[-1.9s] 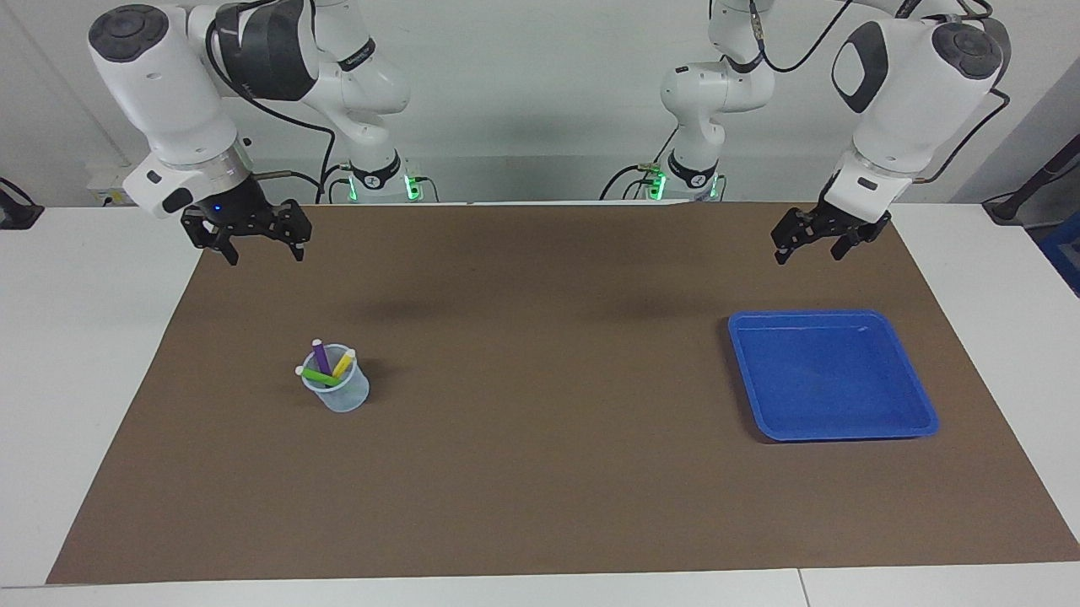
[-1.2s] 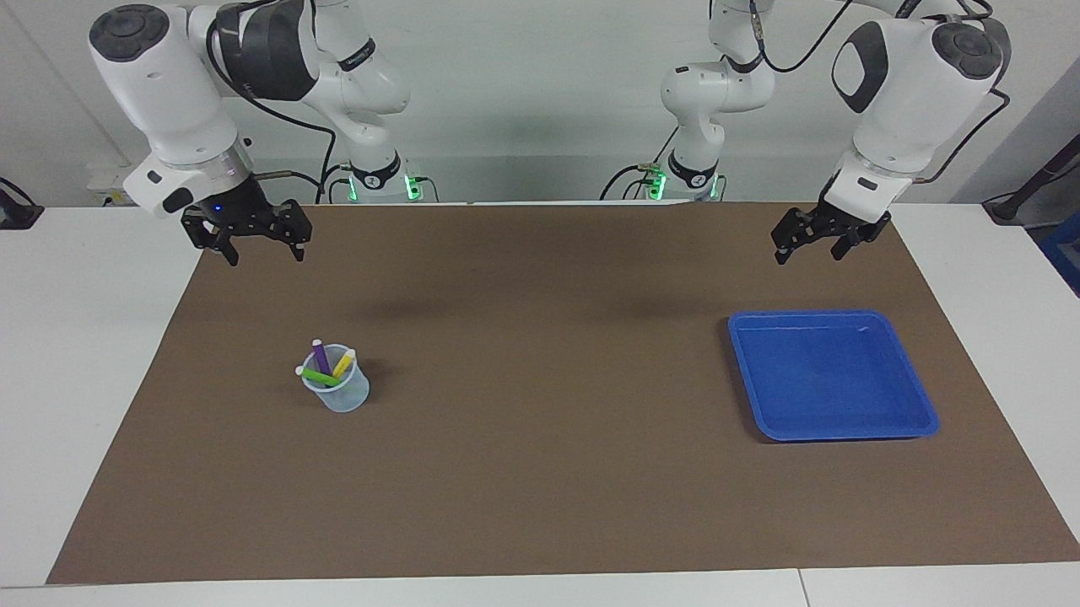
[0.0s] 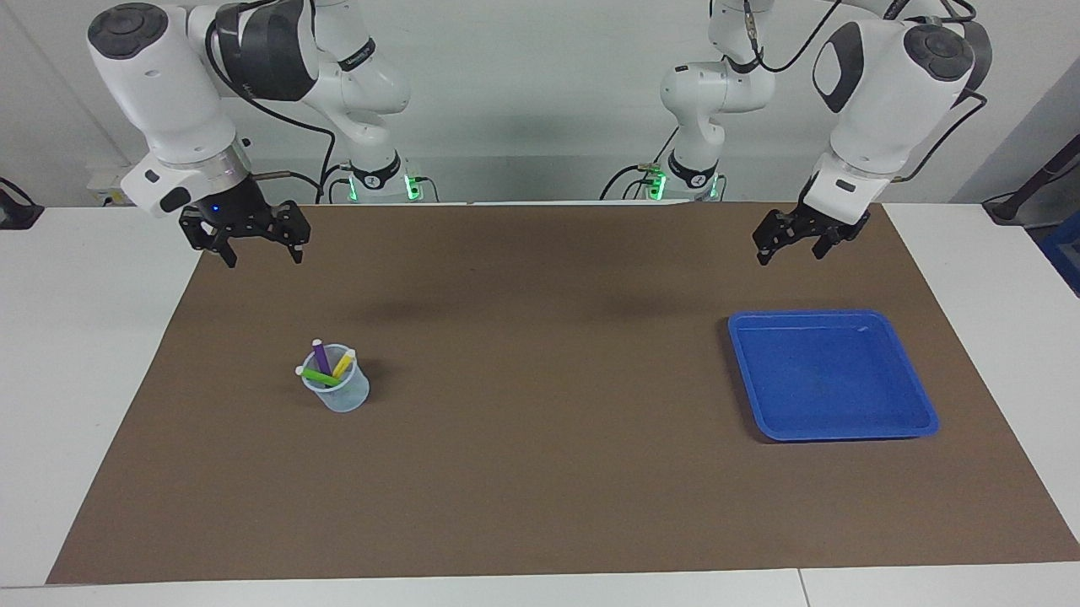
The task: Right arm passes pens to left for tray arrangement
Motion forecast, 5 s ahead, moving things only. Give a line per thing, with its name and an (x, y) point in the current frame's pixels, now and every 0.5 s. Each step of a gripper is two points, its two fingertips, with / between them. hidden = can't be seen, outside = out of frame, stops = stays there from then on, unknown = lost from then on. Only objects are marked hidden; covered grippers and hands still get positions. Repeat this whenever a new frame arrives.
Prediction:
robot's left gripper: (765, 261)/(816, 254) (720, 263)/(761, 245) (691, 260)/(724, 236) (661, 259)/(683, 227) (651, 275)/(660, 240) (642, 289)/(641, 255) (636, 298)/(630, 263) (620, 292)/(615, 258) (623, 295)/(616, 261) (612, 302)/(603, 268) (601, 308)/(590, 275)
robot's right gripper: (235, 263)/(297, 260) (234, 265)/(296, 261) (234, 266)/(295, 262) (242, 269)/(303, 265) (255, 293)/(314, 280) (283, 340)/(335, 325) (301, 343)/(338, 331) (307, 347)/(335, 337) (309, 350)/(334, 342) stops

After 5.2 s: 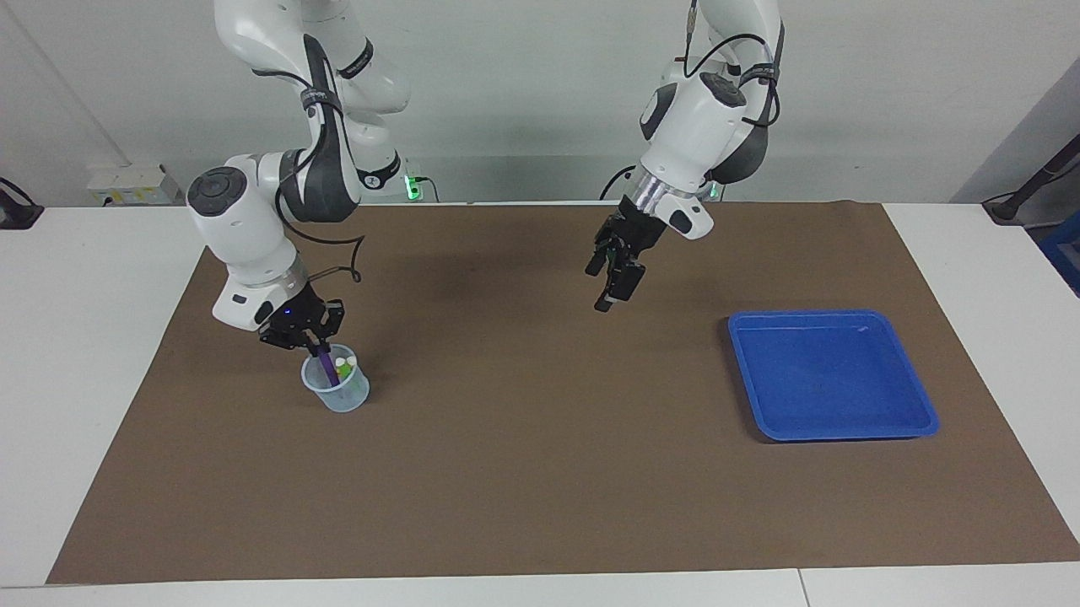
purple pen: (331, 373) (324, 363) (323, 330) (376, 295) (442, 307) (474, 310) (484, 305) stops
robot's left gripper: (602, 310)/(591, 277) (597, 308)/(587, 276) (579, 300)/(570, 268) (551, 291)/(542, 260) (521, 283)/(513, 254) (496, 300)/(485, 271) (485, 326)/(473, 296) (480, 325)/(475, 309) (494, 325)/(489, 308) (491, 318)/(488, 310) (490, 316)/(489, 309)
robot's right gripper: (317, 353)/(326, 350) (305, 337)/(315, 334) (290, 269)/(301, 265) (355, 266)/(365, 263) (435, 277)/(444, 275) (457, 276)/(466, 275) (466, 273)/(475, 272) (472, 271)/(481, 270) (472, 271)/(481, 270) (468, 275)/(477, 273) (456, 276)/(482, 272)

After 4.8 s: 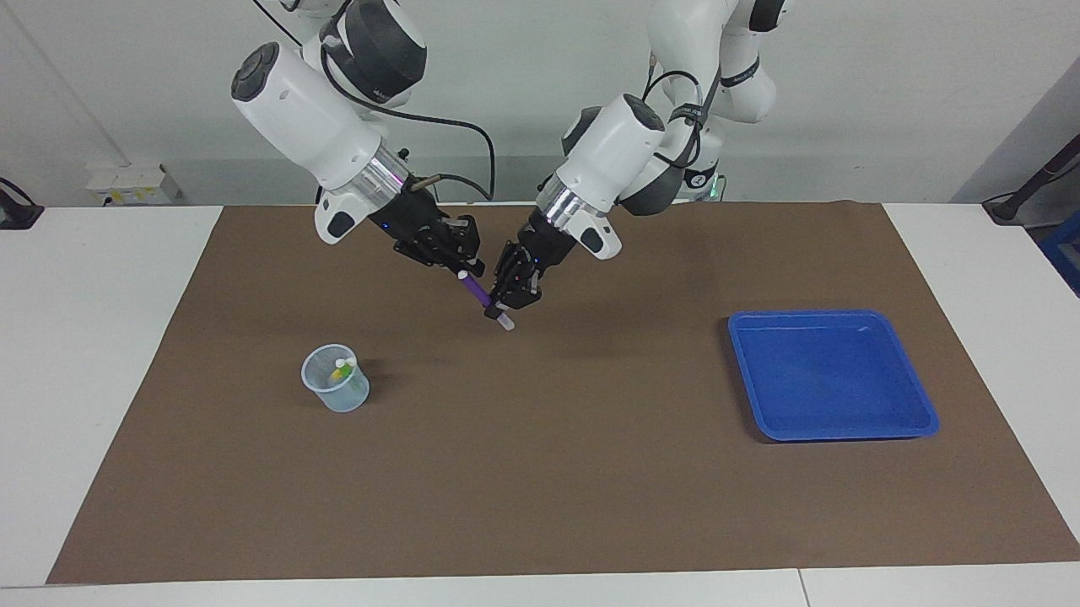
purple pen: (486, 300) (496, 302) (572, 315) (661, 323) (727, 325) (829, 325) (881, 339) (882, 357) (870, 362) (863, 364) (861, 365)
robot's left gripper: (491, 318)/(488, 309) (499, 318)/(497, 312) (572, 334)/(573, 327) (663, 339)/(666, 333) (755, 338)/(762, 334) (826, 336)/(835, 335) (885, 352)/(895, 351) (885, 370)/(894, 369) (870, 375)/(879, 375) (862, 376)/(870, 375) (855, 376)/(883, 373)
robot's right gripper: (467, 275)/(480, 272) (403, 284)/(452, 277) (303, 308)/(361, 296) (302, 349)/(351, 336) (317, 363)/(349, 354) (324, 369)/(349, 363) (328, 369)/(346, 364) stops

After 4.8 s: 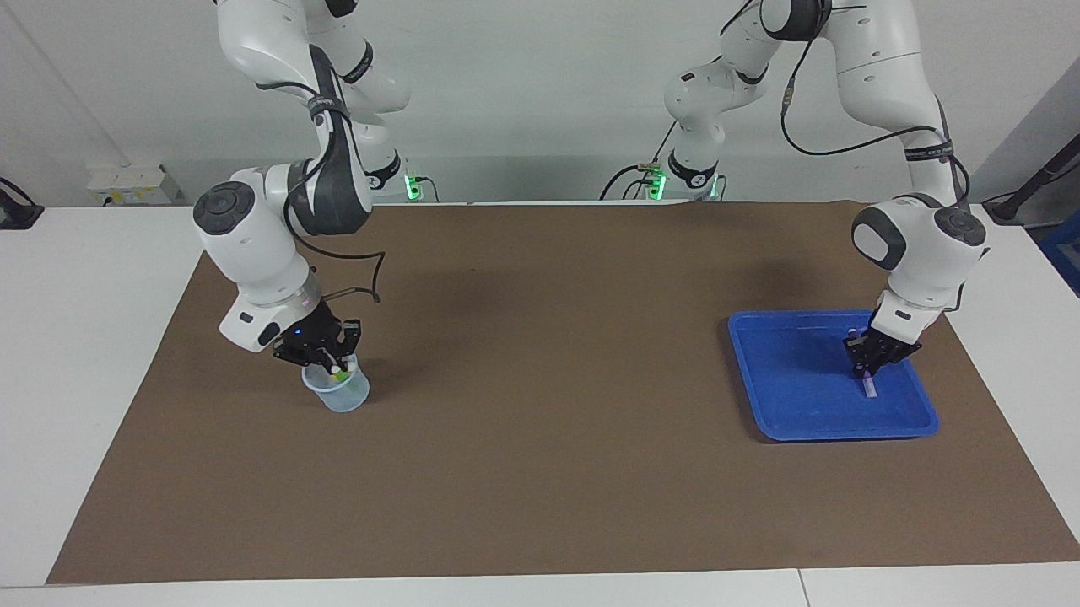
green pen: (343, 378) (330, 351) (323, 322) (384, 294) (482, 328) (535, 338) (567, 341) (569, 340) (570, 339) (570, 339) (578, 336)
robot's left gripper: (860, 376)/(872, 375) (865, 372)/(894, 370) (844, 370)/(873, 364) (782, 359)/(804, 348) (706, 342)/(723, 318) (670, 355)/(665, 316) (610, 362)/(594, 325) (587, 362)/(571, 331) (580, 358)/(573, 344) stops
robot's right gripper: (333, 370)/(343, 368) (319, 353)/(329, 351) (297, 283)/(308, 281) (357, 272)/(366, 270) (466, 312)/(474, 312) (526, 325)/(532, 326) (546, 320)/(553, 321) (551, 319)/(557, 320) (551, 319)/(557, 320) (548, 321)/(555, 322) (527, 316)/(557, 321)

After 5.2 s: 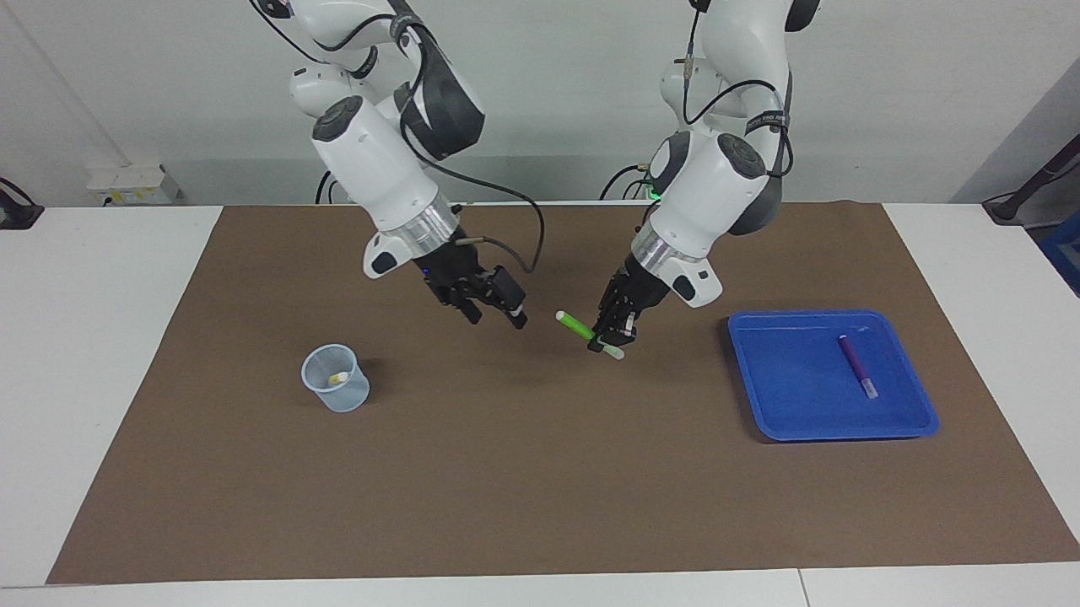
green pen: (589, 334) (669, 323) (739, 320) (771, 338) (801, 356) (822, 368) (827, 368) stops
yellow pen: (334, 381) (334, 381) (334, 381) (334, 381) (334, 381) (334, 381) (334, 381) (334, 381) (334, 381) (332, 377) (316, 344)
robot's left gripper: (593, 351)/(592, 343) (669, 339)/(672, 332) (745, 334)/(752, 330) (807, 338)/(816, 336) (834, 365)/(843, 364) (818, 380)/(826, 379) (826, 379)/(834, 377) (820, 381)/(839, 378) (819, 378)/(845, 374) (844, 366)/(872, 362) (823, 360)/(854, 351)
robot's right gripper: (482, 320)/(524, 324) (367, 346)/(419, 344) (306, 357)/(361, 346) (306, 367)/(359, 356) (325, 370)/(353, 363) (330, 373)/(352, 368) (331, 374)/(350, 370) (331, 381)/(352, 376) (335, 382)/(346, 379) (329, 380)/(340, 377) (304, 348)/(316, 346)

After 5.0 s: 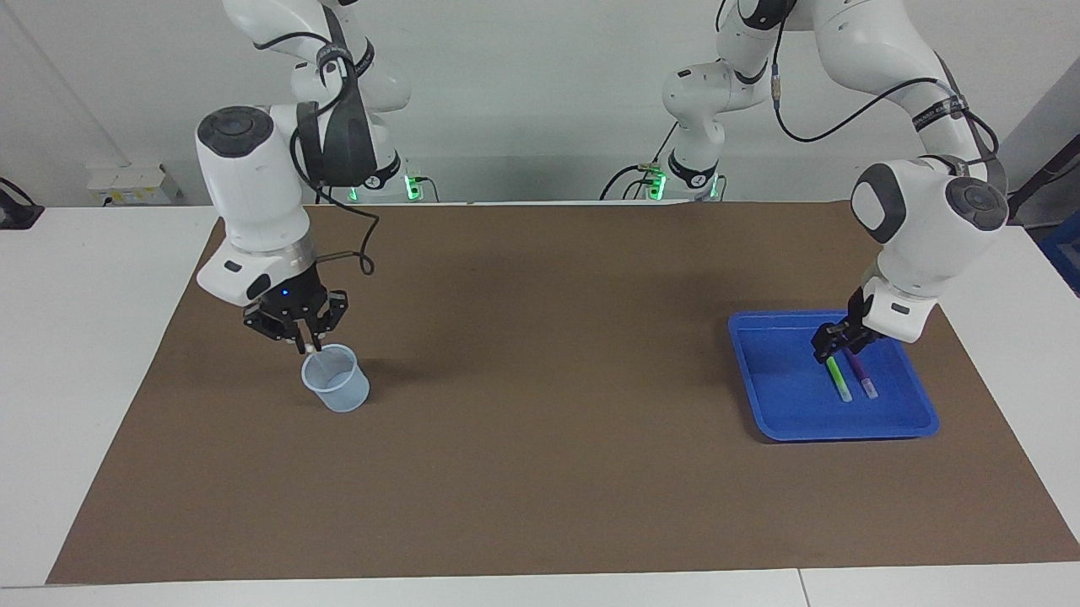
yellow pen: (314, 346) (355, 311) (447, 333) (532, 357) (566, 354) (588, 351) stops
robot's left gripper: (826, 361)/(857, 352) (742, 337)/(777, 313) (674, 315)/(696, 281) (637, 317)/(634, 275) (608, 341)/(583, 299) (596, 351)/(566, 318) (603, 356)/(581, 335) (597, 354)/(588, 346) stops
robot's right gripper: (305, 352)/(317, 350) (337, 311)/(348, 310) (419, 337)/(428, 338) (502, 355)/(508, 358) (539, 349)/(544, 352) (550, 345)/(554, 348) stops

